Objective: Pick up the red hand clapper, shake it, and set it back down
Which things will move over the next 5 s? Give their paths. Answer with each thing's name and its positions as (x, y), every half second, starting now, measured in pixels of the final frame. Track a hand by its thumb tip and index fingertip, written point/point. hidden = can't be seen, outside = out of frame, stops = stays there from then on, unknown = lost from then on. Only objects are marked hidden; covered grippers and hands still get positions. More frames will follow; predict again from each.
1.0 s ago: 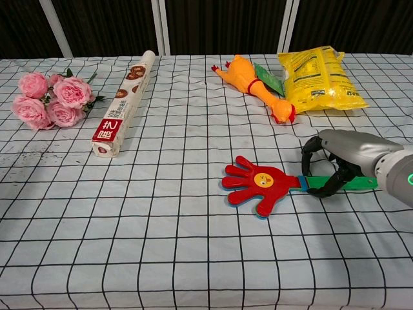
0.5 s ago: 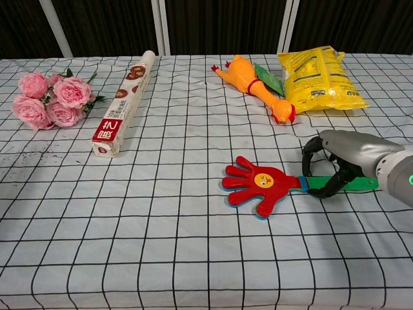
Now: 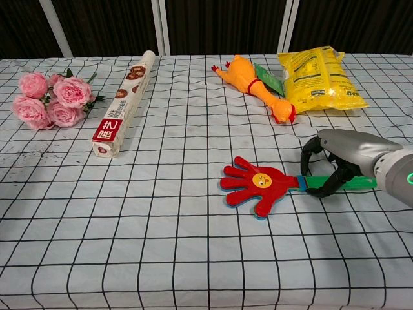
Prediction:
red hand clapper with green handle: (286, 184) (287, 179) (285, 170) (291, 129) (320, 1) (308, 126) (303, 33) (315, 28) (318, 119) (385, 2) (313, 94)
five-fingered robot hand: (307, 191)/(305, 174) (307, 186)/(305, 169) (305, 177)/(305, 161) (310, 136)/(312, 122) (334, 19)/(340, 12) (330, 133)/(332, 119) (322, 51)/(327, 43) (334, 47)/(339, 38) (339, 124)/(342, 108) outside (336, 103)/(339, 87)

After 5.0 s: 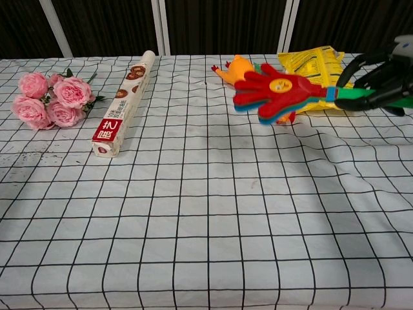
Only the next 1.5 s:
red hand clapper with green handle: (313, 94) (312, 146) (313, 169) (314, 172)
five-fingered robot hand: (336, 103)/(339, 87) (333, 151)/(333, 134) (349, 174)/(340, 116) outside

